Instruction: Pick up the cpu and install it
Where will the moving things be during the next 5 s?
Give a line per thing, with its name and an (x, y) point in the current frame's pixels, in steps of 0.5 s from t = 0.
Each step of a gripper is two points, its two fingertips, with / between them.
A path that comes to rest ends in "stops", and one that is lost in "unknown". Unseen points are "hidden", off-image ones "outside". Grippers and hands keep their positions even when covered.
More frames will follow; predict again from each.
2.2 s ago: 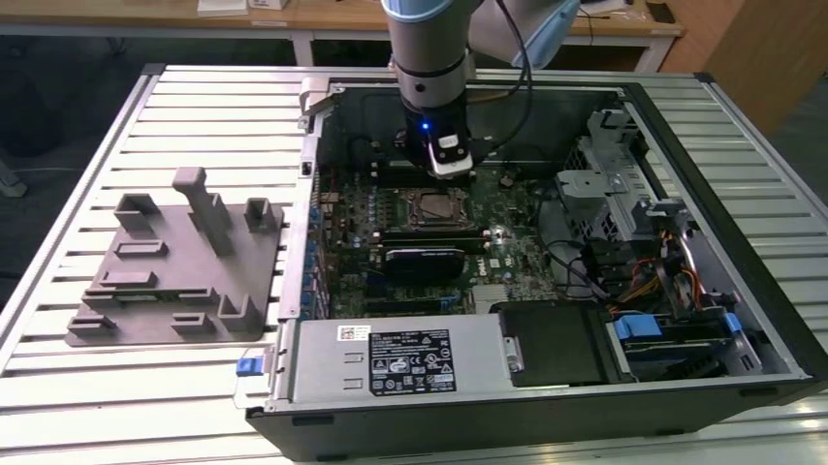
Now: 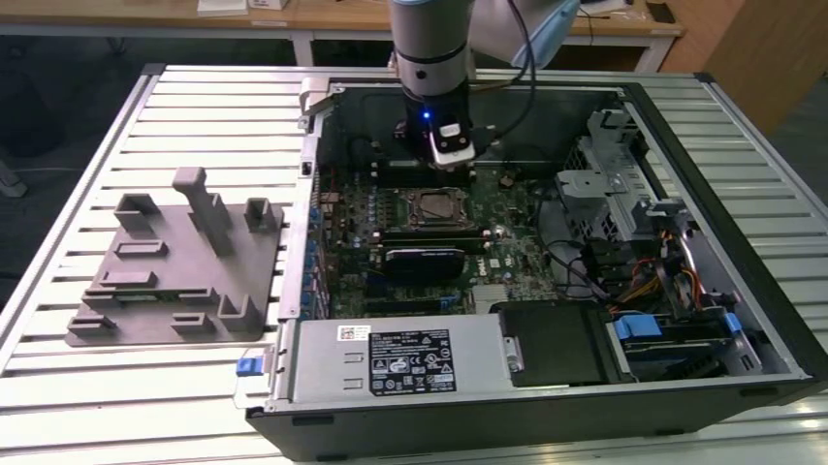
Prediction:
gripper: (442, 183)/(442, 183) (443, 182)/(442, 181) (443, 181)/(442, 181) (442, 183)/(441, 183) (441, 185)/(440, 185) (441, 189)/(441, 189) (442, 195)/(441, 195) (441, 202)/(441, 201) stops

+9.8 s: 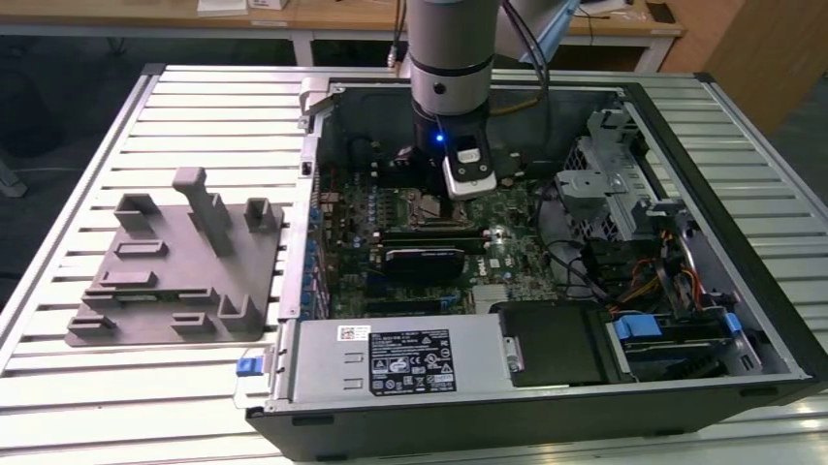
gripper: (446, 219)/(445, 219) (443, 222)/(443, 222) (441, 223)/(440, 223) (437, 224)/(437, 224) (429, 225)/(429, 225) (427, 225)/(426, 225) (426, 226)/(425, 226) (424, 228)/(424, 228) stops

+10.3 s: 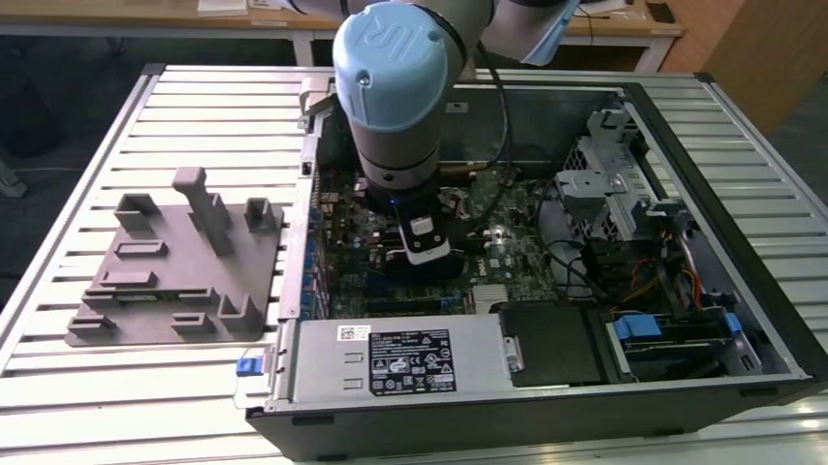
gripper: (406, 229)/(406, 229) (405, 228)/(405, 228) (404, 228)/(404, 228) (404, 228)/(404, 228) (404, 226)/(404, 226) (405, 222)/(405, 222) (406, 218)/(405, 218) (406, 219)/(406, 218) (408, 222)/(408, 222) (415, 222)/(415, 221) (420, 217)/(420, 217)

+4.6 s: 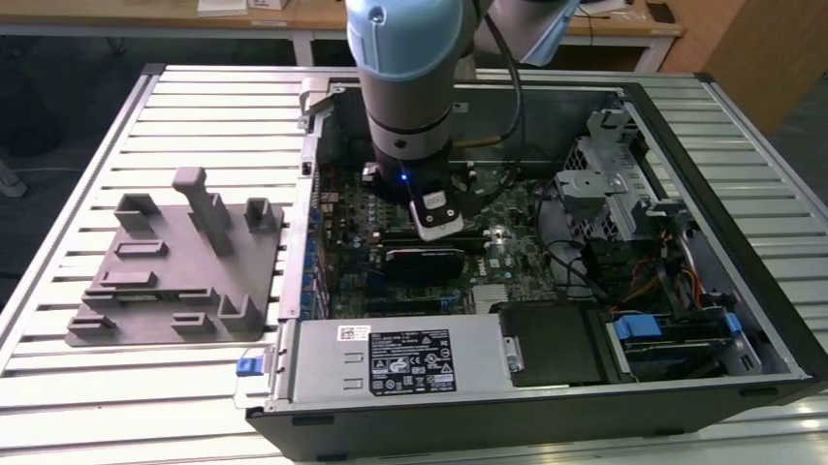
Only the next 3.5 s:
gripper: (417, 221)/(416, 221) (421, 216)/(421, 216) (426, 215)/(425, 215) (433, 214)/(432, 214) (438, 212)/(437, 212) (438, 209)/(438, 208) stops

